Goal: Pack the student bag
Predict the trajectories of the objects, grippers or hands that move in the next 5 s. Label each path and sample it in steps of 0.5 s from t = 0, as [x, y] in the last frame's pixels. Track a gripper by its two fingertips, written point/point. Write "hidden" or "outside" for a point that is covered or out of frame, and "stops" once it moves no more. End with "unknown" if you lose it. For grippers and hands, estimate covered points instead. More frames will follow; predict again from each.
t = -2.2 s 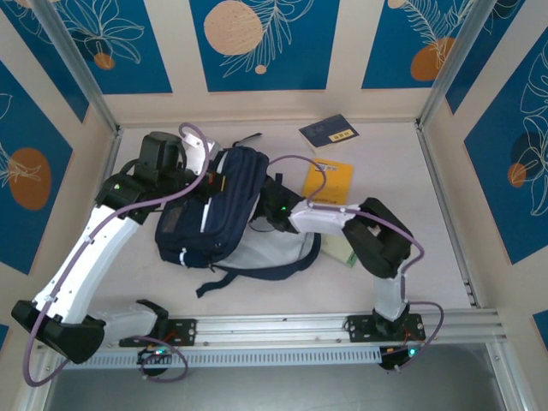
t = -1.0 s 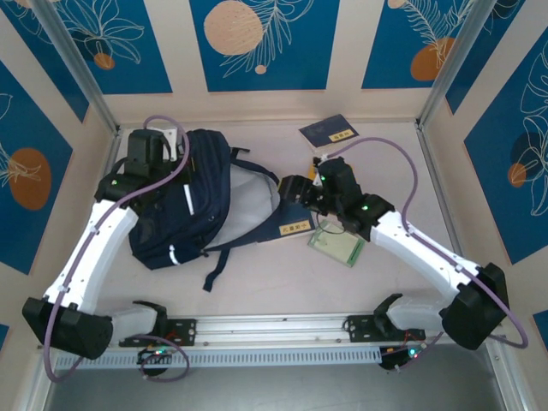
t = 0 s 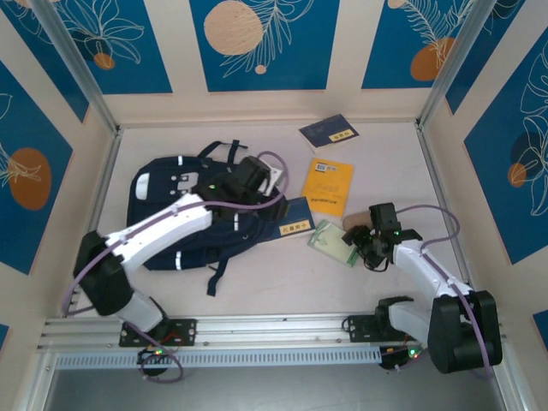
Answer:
pale green notebook: [336, 243] [336, 243] [336, 243] [336, 243] [335, 239] [332, 230] [324, 221] [316, 213] [315, 209] [314, 209] [317, 213]
robot's left gripper: [269, 202]/[282, 207] [318, 221]/[323, 223] [316, 234]/[322, 236] [315, 237]/[320, 239] [315, 235]/[319, 237] [314, 234]/[319, 236] [288, 227]/[307, 226] [281, 220]/[298, 213] [293, 211]/[298, 206] stops
robot's right gripper: [348, 241]/[362, 255] [352, 240]/[363, 252] [349, 243]/[360, 255] [345, 245]/[356, 257] [345, 235]/[353, 245] [344, 236]/[345, 238] [338, 229]/[340, 232] [325, 216]/[327, 218] [324, 212]/[325, 215] [323, 213]/[324, 219] [317, 210]/[318, 217]

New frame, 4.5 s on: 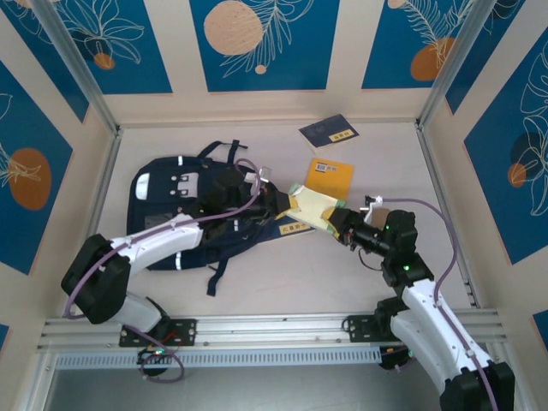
navy backpack: [203, 212] [203, 212] [203, 212] [203, 212] [206, 213] [214, 213] [226, 212] [234, 209] [237, 206] stops
pale green notebook: [314, 209] [317, 213] [319, 217] [320, 220] [319, 223] [313, 222] [298, 217] [297, 219] [289, 211] [266, 205] [253, 204]
blue book with yellow label: [283, 220] [283, 220] [283, 220] [283, 220] [284, 220] [286, 223] [292, 229] stops
robot's left gripper: [295, 207]/[296, 205] [294, 208]/[295, 207] [265, 210]/[278, 203] [224, 192]/[243, 188] [242, 199]/[242, 199] [236, 193]/[236, 193] [238, 186]/[238, 186] [223, 171]/[223, 171] [226, 167]/[226, 167] stops
robot's right gripper: [323, 214]/[324, 218] [317, 210]/[318, 218] [324, 215]/[325, 217] [325, 223]/[327, 226] [326, 226]/[328, 229] [323, 225]/[325, 228] [304, 217]/[307, 219] [300, 222]/[303, 225] [296, 208]/[298, 210] [268, 205]/[270, 207] [235, 211]/[238, 213]

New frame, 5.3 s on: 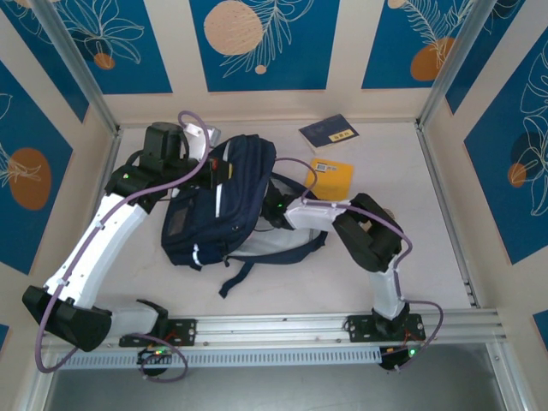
navy backpack: [238, 206] [237, 205] [237, 203] [237, 202] [236, 201] [230, 198] [215, 198] [219, 210] stops
brown glasses case: [368, 220] [368, 220] [368, 220] [368, 220] [368, 220] [368, 220] [368, 220] [368, 220] [368, 220] [368, 220] [355, 212]
blue book with yellow label: [293, 230] [293, 230] [293, 230] [293, 230] [293, 230] [293, 230] [293, 230] [295, 240] [295, 245] stops
robot's left gripper: [230, 168]/[230, 168] [230, 165]/[230, 165] [228, 162]/[228, 162] [225, 161]/[225, 161] [223, 161]/[223, 161] [216, 161]/[216, 161] [212, 159]/[212, 159] [245, 183]/[245, 183] [251, 190]/[251, 190] stops
robot's right gripper: [214, 212]/[217, 214] [197, 213]/[202, 217] [196, 208]/[209, 218] [210, 205]/[223, 219] [227, 211]/[240, 224] [263, 206]/[274, 216] [312, 201]/[327, 214] [356, 213]/[371, 235] [364, 201]/[376, 227] [363, 214]/[371, 233] [361, 209]/[370, 224]

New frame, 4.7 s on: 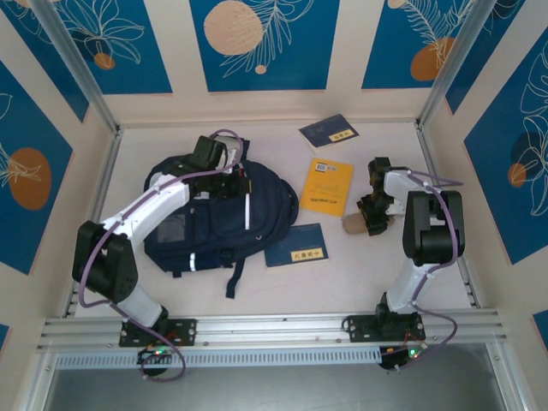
navy backpack: [218, 213] [218, 213] [219, 212] [221, 213] [219, 214] [218, 214] [219, 208] [229, 204] [235, 201] [240, 198] [243, 195]
brown glasses case: [368, 220] [346, 206] [311, 193] [284, 188] [271, 187] [270, 190] [284, 199] [289, 210] hidden hidden hidden
robot's left gripper: [250, 190]/[250, 190] [249, 192]/[249, 192] [243, 186]/[243, 186] [241, 188]/[242, 189] [235, 192]/[251, 191] [242, 192]/[242, 192] [223, 178]/[223, 178] [229, 175]/[229, 175] [235, 169]/[235, 169] [238, 168]/[238, 168] [237, 164]/[237, 164]
robot's right gripper: [364, 216]/[370, 230] [348, 200]/[359, 213] [298, 191]/[312, 197] [269, 189]/[279, 198] [253, 191]/[263, 199] [254, 195]/[263, 202] [273, 196]/[284, 203] [281, 213]/[294, 219] [247, 201]/[258, 208] [218, 197]/[229, 205] [203, 191]/[222, 203]

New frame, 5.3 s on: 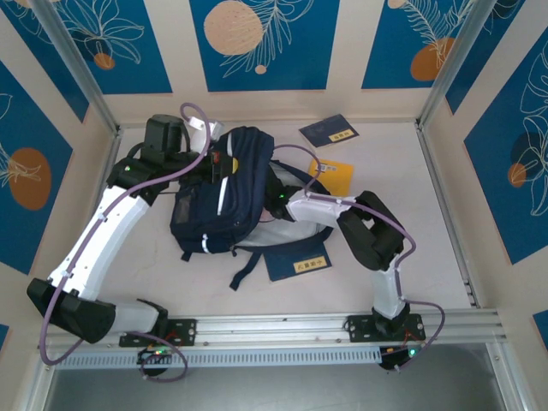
navy backpack: [243, 194] [241, 193] [224, 190] [208, 202] stops
blue book with yellow label: [296, 255] [296, 255] [296, 255] [296, 255] [296, 255] [296, 255] [297, 258] [304, 254] [308, 250] stops
robot's left gripper: [235, 163]/[235, 163] [224, 160]/[224, 160] [204, 155]/[204, 155] [221, 176]/[231, 173] [264, 210]/[282, 215] [276, 234]/[294, 239] [286, 243]/[303, 247] [287, 246]/[303, 250] [288, 252]/[304, 254] stops
robot's right gripper: [208, 194]/[227, 204] [220, 196]/[240, 205] [248, 186]/[266, 196] [287, 205]/[298, 210] [316, 243]/[316, 243] [319, 268]/[319, 269] [320, 277]/[320, 277] [330, 253]/[330, 253] [331, 238]/[342, 246] [331, 239]/[337, 244] [323, 244]/[330, 249]

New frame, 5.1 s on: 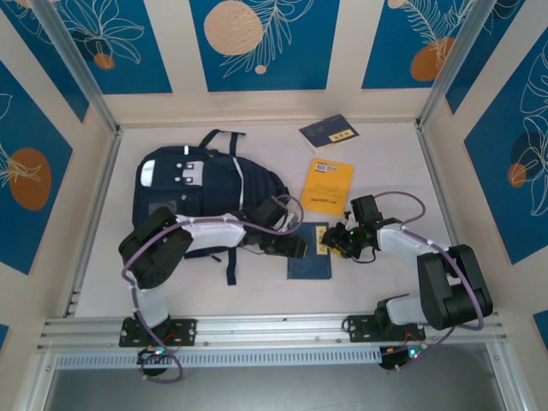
blue book with yellow label: [309, 251] [309, 251] [309, 251] [308, 250] [307, 250] [308, 244] [306, 237] [298, 221] [290, 204] [283, 193] [282, 193]
robot's left gripper: [288, 253]/[303, 254] [288, 253]/[303, 254] [289, 253]/[303, 255] [288, 253]/[303, 254] [288, 253]/[303, 254] [279, 250]/[297, 248] [295, 244]/[305, 239] [300, 234]/[301, 234] [284, 216]/[286, 215] [285, 202]/[286, 200] [285, 202]/[285, 201]
robot's right gripper: [323, 243]/[330, 248] [325, 244]/[333, 249] [322, 248]/[330, 252] [318, 244]/[323, 247] [318, 246]/[319, 246] [320, 239]/[321, 239] [321, 232]/[321, 233] [318, 226]/[332, 240] [312, 224]/[321, 241] [302, 207]/[304, 219] [298, 202]/[298, 206]

